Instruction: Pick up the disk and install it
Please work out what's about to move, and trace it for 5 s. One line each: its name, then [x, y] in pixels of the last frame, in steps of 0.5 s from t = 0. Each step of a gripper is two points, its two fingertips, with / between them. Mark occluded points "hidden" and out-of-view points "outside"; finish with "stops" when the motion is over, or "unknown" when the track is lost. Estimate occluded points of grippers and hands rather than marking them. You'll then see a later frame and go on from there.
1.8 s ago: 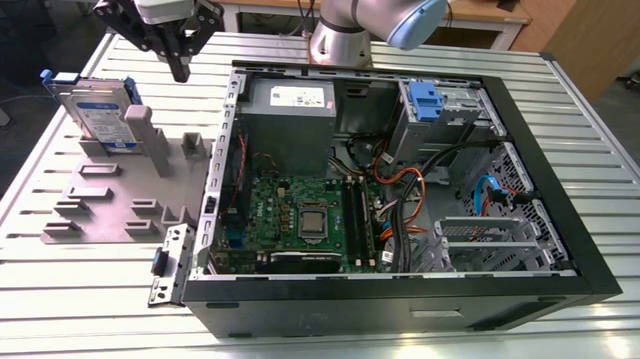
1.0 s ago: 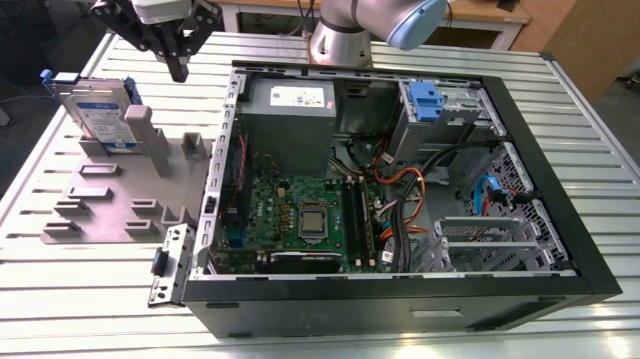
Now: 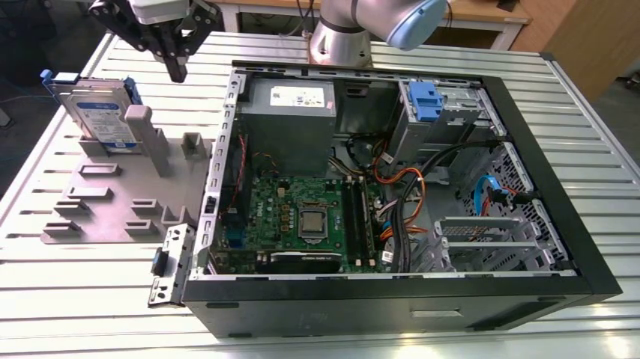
gripper: [184, 76]/[183, 76] [182, 76]/[181, 76] [180, 73]/[180, 73] [178, 71]/[178, 71] [175, 71]/[174, 71] [174, 71]/[174, 71] [173, 71]/[173, 71] [170, 71]/[170, 71] [168, 71]/[168, 71] stops

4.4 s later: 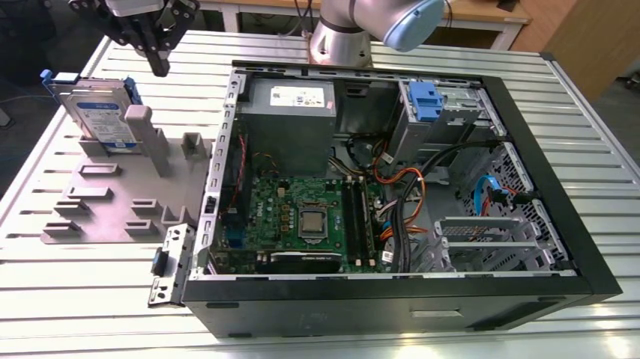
gripper: [166, 71]/[166, 71] [164, 71]/[164, 71] [163, 71]/[162, 71] [161, 71]/[161, 71] [160, 71]/[159, 71] [155, 70]/[155, 70] [147, 67]/[147, 67] [142, 64]/[142, 64] [138, 63]/[138, 63] [132, 63]/[131, 63] [130, 63]/[130, 63]

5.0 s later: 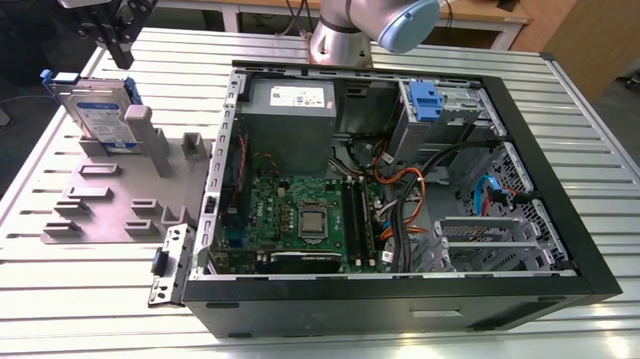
gripper: [130, 63]/[130, 63] [129, 63]/[129, 63] [128, 63]/[127, 63] [125, 62]/[125, 62] [123, 62]/[122, 62] [122, 62]/[122, 62] [121, 62]/[121, 62] stops

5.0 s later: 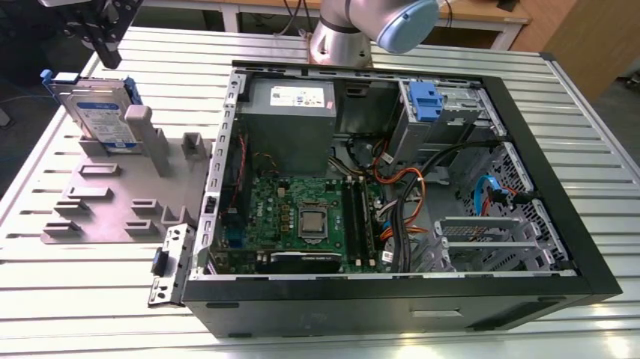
gripper: [117, 62]/[117, 62] [108, 61]/[108, 61] [95, 61]/[94, 61] [79, 61]/[78, 61] [68, 62]/[67, 62] [63, 62]/[63, 62] stops

